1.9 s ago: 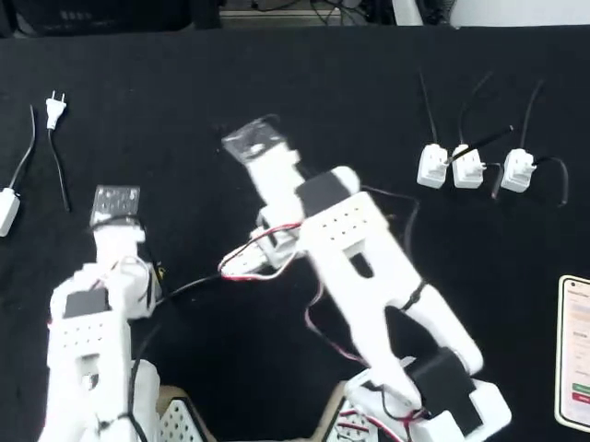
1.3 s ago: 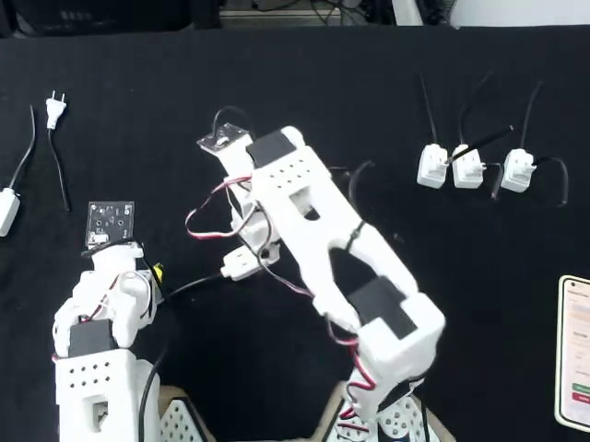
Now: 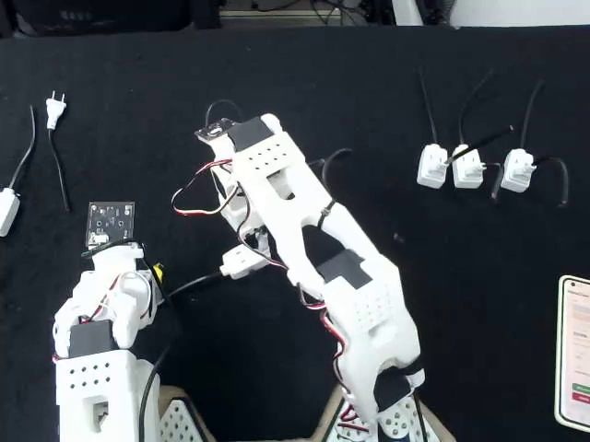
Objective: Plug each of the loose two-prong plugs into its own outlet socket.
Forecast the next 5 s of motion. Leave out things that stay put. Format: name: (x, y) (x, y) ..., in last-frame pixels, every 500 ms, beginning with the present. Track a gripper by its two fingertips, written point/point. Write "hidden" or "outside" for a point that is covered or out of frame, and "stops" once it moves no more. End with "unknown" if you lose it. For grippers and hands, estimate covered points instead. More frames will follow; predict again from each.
white outlet socket with black cord: (243, 262) (243, 262) (243, 262) (243, 262) (243, 262) (244, 262) (244, 262) (245, 262) (255, 258) stops
white two-prong plug with black cord: (262, 240) (261, 240) (263, 240) (263, 241) (262, 241) (264, 243) (269, 248) (271, 249) (281, 244) (273, 242) (265, 239)
right gripper: (268, 246)/(261, 231) (267, 246)/(260, 231) (269, 246)/(262, 231) (270, 247)/(262, 232) (268, 246)/(261, 231) (270, 249)/(263, 234) (274, 253)/(267, 239) (277, 254)/(269, 239) (287, 250)/(279, 235) (279, 247)/(271, 233) (271, 245)/(263, 230)

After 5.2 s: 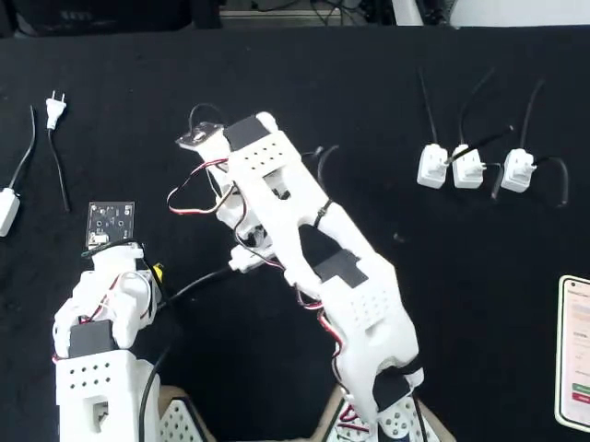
white outlet socket with black cord: (253, 255) (254, 254) (254, 253) (255, 255) (260, 263) (264, 271) (267, 276) stops
white two-prong plug with black cord: (262, 239) (268, 243) (275, 231) (267, 227) (269, 234) (272, 240) (276, 239) (284, 249) (288, 256) stops
right gripper: (268, 244)/(260, 229) (274, 249)/(265, 234) (280, 237)/(273, 222) (274, 233)/(266, 218) (275, 239)/(268, 225) (277, 246)/(270, 231) (282, 245)/(275, 230) (289, 254)/(282, 239) (294, 261)/(286, 246) stops

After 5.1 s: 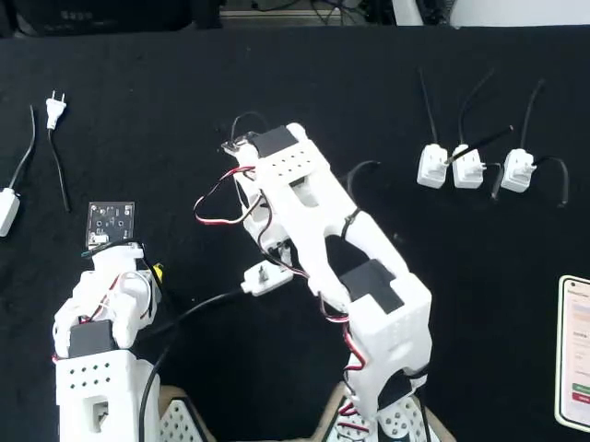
white two-prong plug with black cord: (285, 255) (285, 256) (286, 257) (286, 259) (285, 261) (282, 263) (278, 264) (276, 266) hidden hidden hidden
right gripper: (290, 260)/(283, 245) (291, 260)/(283, 246) (291, 261)/(284, 246) (291, 263)/(283, 248) (290, 266)/(282, 251) (287, 268)/(279, 253) (281, 270)/(274, 252) (273, 275)/(272, 250) (269, 281)/(275, 254) (274, 282)/(278, 260) (278, 281)/(281, 260)

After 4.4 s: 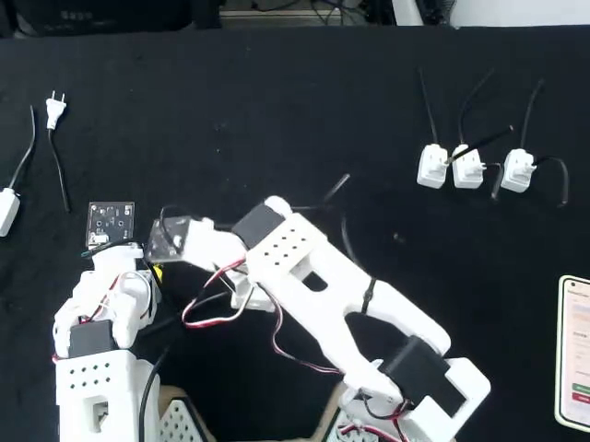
white outlet socket with black cord: (267, 276) (271, 276) (275, 275) (291, 264) (353, 213) (414, 169) (422, 160) (410, 165) (402, 169) stops
white two-prong plug with black cord: hidden hidden hidden hidden hidden (420, 164) (429, 156) (415, 162) (407, 167) stops
left gripper: (153, 275)/(163, 273) (153, 275)/(163, 273) (153, 275)/(163, 273) (153, 275)/(163, 273) (153, 275)/(163, 273) (153, 275)/(163, 273) (154, 277)/(164, 274) (154, 278)/(164, 275) (154, 278)/(164, 275) (155, 279)/(165, 277) (156, 285)/(166, 285)
right gripper: (273, 283)/(277, 261) (277, 281)/(281, 260) (281, 279)/(284, 259) (296, 267)/(300, 249) (353, 211)/(365, 201) (410, 163)/(430, 161) (419, 155)/(438, 154) (405, 160)/(426, 158) (398, 145)/(423, 144) (403, 110)/(430, 109) (339, 171)/(356, 166)

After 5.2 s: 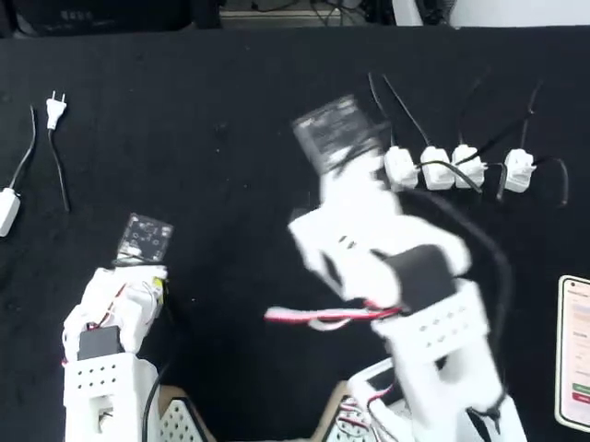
white outlet socket with black cord: (5, 211) (5, 211) (5, 211) (5, 211) (5, 211) (5, 211) (7, 219) (2, 217) (98, 260) (141, 279) (184, 297)
left gripper: (157, 288)/(166, 289) (129, 273)/(140, 269) (65, 234)/(76, 217) (21, 226)/(55, 195) (9, 221)/(43, 196) (3, 215)/(32, 201) (0, 214)/(27, 217) (0, 212)/(18, 214) (96, 243)/(123, 247) (134, 264)/(159, 271) (171, 285)/(195, 296)
right gripper: (295, 215)/(307, 210) (268, 238)/(276, 233) (267, 241)/(275, 237) (267, 243)/(275, 238) (267, 242)/(274, 238) (266, 241)/(273, 236) (265, 240)/(273, 236) (265, 240)/(273, 236) (275, 236)/(282, 231) (280, 232)/(288, 228) (286, 228)/(293, 225)

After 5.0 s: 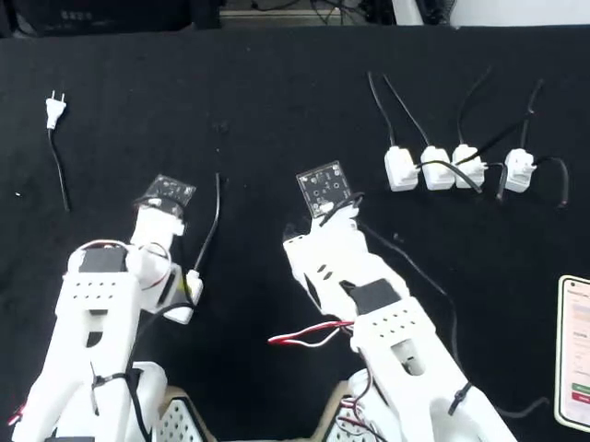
white outlet socket with black cord: (184, 297) (184, 294) (184, 291) (183, 287) (178, 285) (187, 289) (187, 289) (187, 289) (172, 276) (149, 260) (145, 258)
left gripper: (171, 285)/(195, 296) (171, 284)/(194, 295) (170, 284)/(193, 294) (167, 283)/(189, 290) (154, 280)/(173, 279) (145, 282)/(163, 281) (179, 291)/(208, 299) (179, 291)/(218, 304) (164, 275)/(193, 283) (134, 257)/(156, 242) (136, 257)/(157, 256)
right gripper: (286, 228)/(293, 225) (286, 228)/(293, 225) (286, 228)/(293, 225) (286, 228)/(294, 225) (288, 228)/(295, 225) (290, 227)/(297, 224) (299, 223)/(306, 219) stops

